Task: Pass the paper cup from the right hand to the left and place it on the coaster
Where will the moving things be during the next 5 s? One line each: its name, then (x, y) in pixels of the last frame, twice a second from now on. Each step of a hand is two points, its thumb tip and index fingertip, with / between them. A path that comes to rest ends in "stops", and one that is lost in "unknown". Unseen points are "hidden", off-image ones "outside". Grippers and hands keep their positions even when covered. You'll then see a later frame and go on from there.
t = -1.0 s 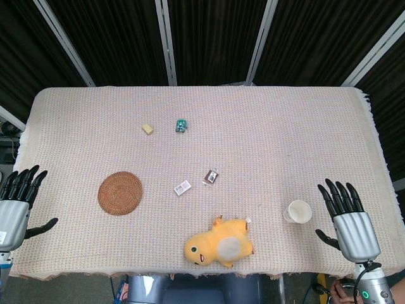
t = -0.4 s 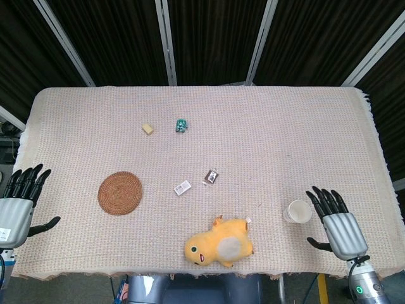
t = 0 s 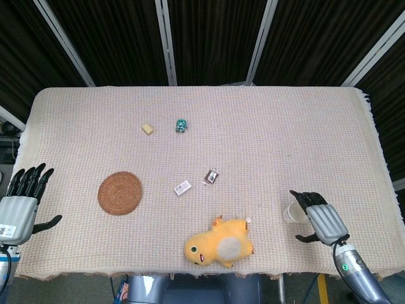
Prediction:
white paper cup: (297, 212) (296, 213) (280, 201) (242, 191) (241, 193) (241, 193) (241, 193) (241, 193) (241, 193) (239, 196) (215, 172)
left robot hand: (61, 216)/(54, 168) (63, 215)/(56, 168) (63, 214)/(58, 168) (57, 208)/(47, 161) (56, 208)/(47, 161) (97, 199)/(101, 154) (178, 199)/(204, 167) (216, 194)/(244, 170) (227, 199)/(249, 178) (229, 197)/(249, 177) (204, 177)/(222, 153)
right robot hand: (296, 236)/(290, 191) (292, 222)/(287, 194) (277, 208)/(272, 183) (241, 198)/(232, 175) (239, 200)/(223, 160) (292, 203)/(289, 158) (311, 211)/(313, 167) (325, 203)/(332, 158) (330, 201)/(338, 156) (331, 201)/(340, 155) (325, 204)/(332, 159)

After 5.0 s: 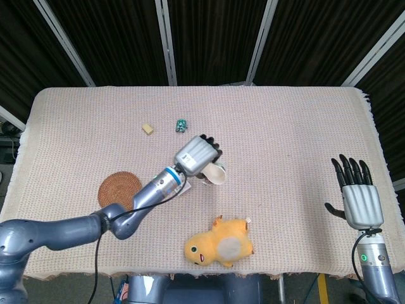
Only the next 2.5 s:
white paper cup: (215, 172) (138, 174) (115, 186) stops
left robot hand: (204, 177)/(222, 153) (132, 182)/(140, 158) (109, 194)/(116, 174) (109, 198)/(118, 174) (99, 194)/(111, 150) (70, 196)/(63, 149)
right robot hand: (325, 204)/(332, 159) (314, 208)/(317, 163) (309, 210)/(310, 166) (311, 210)/(312, 166) (309, 211)/(311, 166) (308, 212)/(310, 166)

